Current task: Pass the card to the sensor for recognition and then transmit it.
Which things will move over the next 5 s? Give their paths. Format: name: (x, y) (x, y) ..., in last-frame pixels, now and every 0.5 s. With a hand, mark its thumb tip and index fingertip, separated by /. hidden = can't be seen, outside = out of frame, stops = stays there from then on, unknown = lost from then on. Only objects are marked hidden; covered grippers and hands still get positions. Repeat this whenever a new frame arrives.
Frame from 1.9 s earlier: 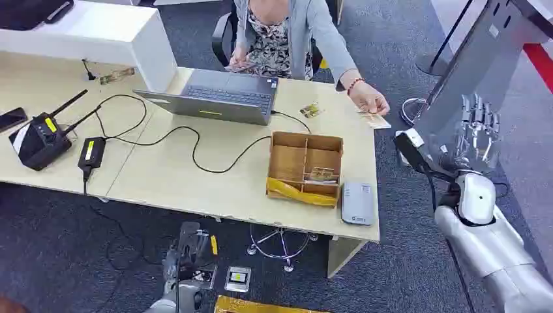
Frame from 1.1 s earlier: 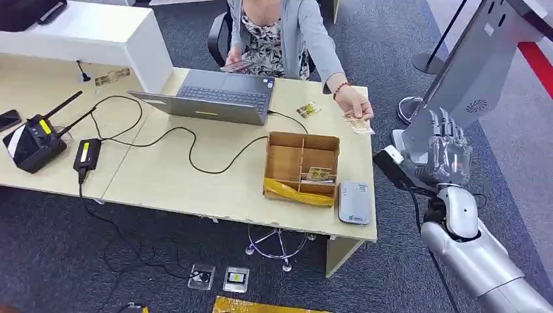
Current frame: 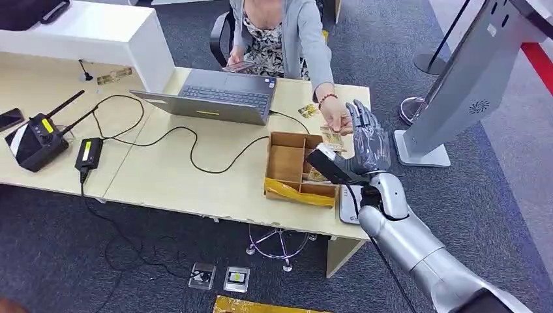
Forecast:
beige printed card: (334, 139) (340, 140) (348, 146) (356, 151) (364, 156) (374, 176) (376, 188) (373, 196) (378, 198) (381, 170) (379, 141)
right robot hand: (336, 148)/(348, 104) (341, 150)/(357, 105) (350, 153)/(359, 120) (358, 156)/(361, 135) (366, 160)/(363, 150) (378, 179)/(378, 168) (378, 191)/(373, 182) (376, 200)/(368, 191) (381, 202)/(374, 192) (384, 175)/(378, 164) (381, 145)/(377, 135)
human hand on the right: (336, 130)/(343, 133) (340, 132)/(347, 136) (308, 107)/(311, 113) (276, 81)/(275, 90) (245, 55)/(239, 67) (241, 58)/(233, 68) (238, 59)/(229, 69) (238, 60)/(230, 70) (238, 61)/(231, 71) (238, 61)/(231, 70) (244, 64)/(238, 73)

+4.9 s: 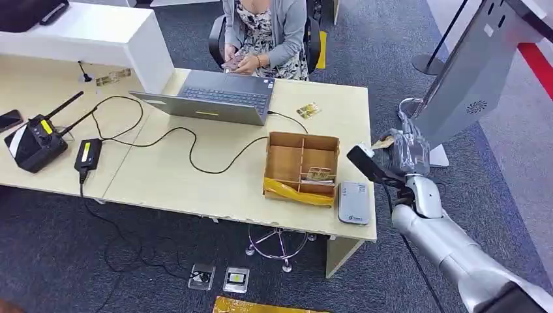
beige printed card: (384, 143) (362, 133) (340, 123) (324, 116) (317, 113) (319, 106) (321, 100) stops
right robot hand: (385, 147)/(381, 137) (365, 137)/(360, 126) (344, 126)/(339, 116) (328, 121)/(325, 107) (319, 123)/(321, 101) (307, 132)/(319, 104) (298, 145)/(317, 109) (298, 174)/(316, 128) (295, 196)/(304, 150) (292, 196)/(297, 151) (295, 189)/(299, 144)
human hand on the right: (238, 61)/(231, 70) (269, 78)/(269, 85) (300, 95)/(308, 100) (317, 107)/(329, 109) (313, 110)/(323, 110) (316, 101)/(325, 102) (304, 87)/(309, 91) (243, 59)/(236, 69) (239, 60)/(231, 69) stops

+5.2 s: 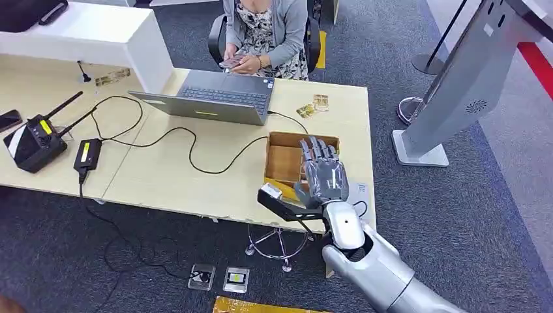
right robot hand: (297, 185)/(302, 141) (304, 186)/(309, 144) (301, 188)/(306, 149) (303, 190)/(309, 153) (308, 188)/(312, 157) (312, 180)/(312, 166) (314, 169)/(314, 155) (317, 159)/(317, 145) (318, 143)/(318, 128) (316, 117)/(315, 103) (315, 107)/(314, 92)
human hand on the right: (239, 60)/(232, 69) (239, 60)/(232, 69) (240, 60)/(232, 69) (240, 60)/(232, 69) (240, 60)/(232, 69) (240, 61)/(232, 70) (241, 61)/(233, 70) (242, 61)/(234, 71) (257, 71)/(254, 78) (296, 94)/(303, 97) (312, 102)/(322, 103)

